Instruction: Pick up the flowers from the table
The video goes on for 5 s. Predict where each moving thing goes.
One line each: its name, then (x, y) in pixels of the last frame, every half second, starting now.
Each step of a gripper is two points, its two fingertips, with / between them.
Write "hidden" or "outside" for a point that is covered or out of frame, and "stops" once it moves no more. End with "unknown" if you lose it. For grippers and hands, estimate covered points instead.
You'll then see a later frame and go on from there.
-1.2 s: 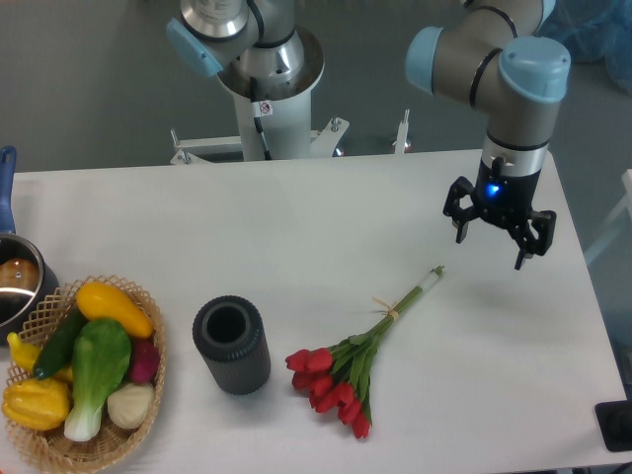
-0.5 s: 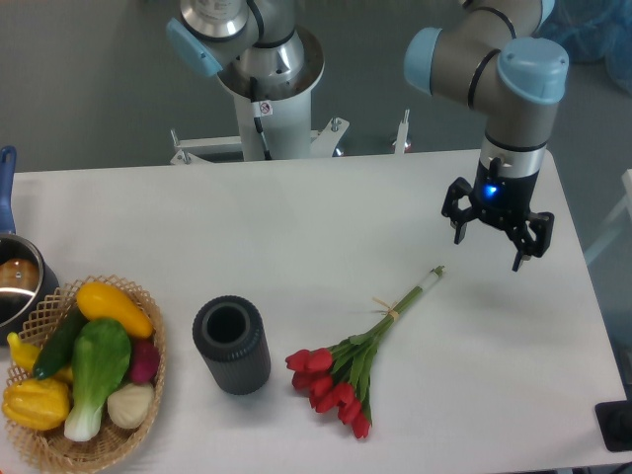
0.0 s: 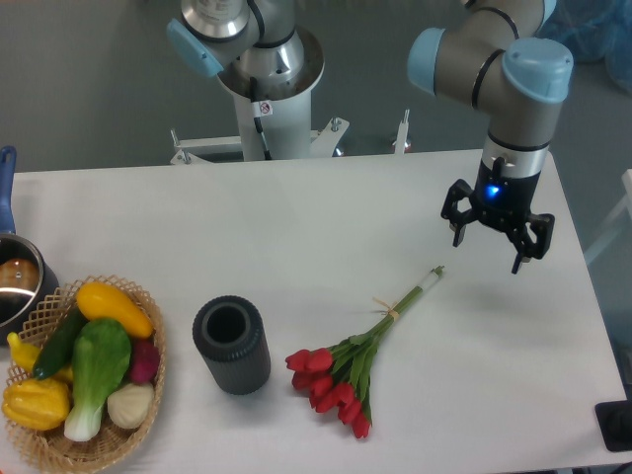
dark gray ribbed vase: (231, 345) (231, 345) (231, 345) (231, 344) (230, 343) (213, 339) stops
gripper: (513, 269)/(459, 244) (518, 268)/(463, 245) (517, 270)/(462, 247) (471, 306)/(422, 277) (428, 334)/(386, 300) (408, 338)/(368, 303) (401, 343)/(360, 310) (401, 344)/(362, 312) (394, 342)/(365, 319) (387, 340)/(367, 323) (384, 339)/(370, 327)

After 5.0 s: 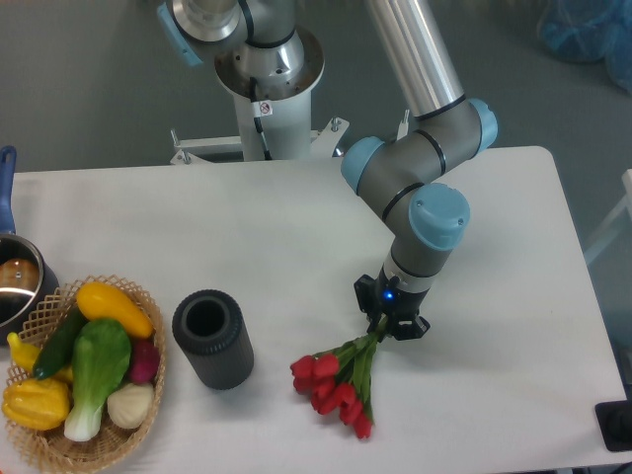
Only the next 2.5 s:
red tulip bouquet: (357, 361) (361, 364) (375, 372) (388, 370) (415, 343) (442, 312)
gripper: (384, 339)/(370, 327) (384, 339)/(374, 330) (408, 344)/(396, 336) (419, 348)/(405, 340) (443, 321)/(426, 312) (462, 299)/(444, 291)

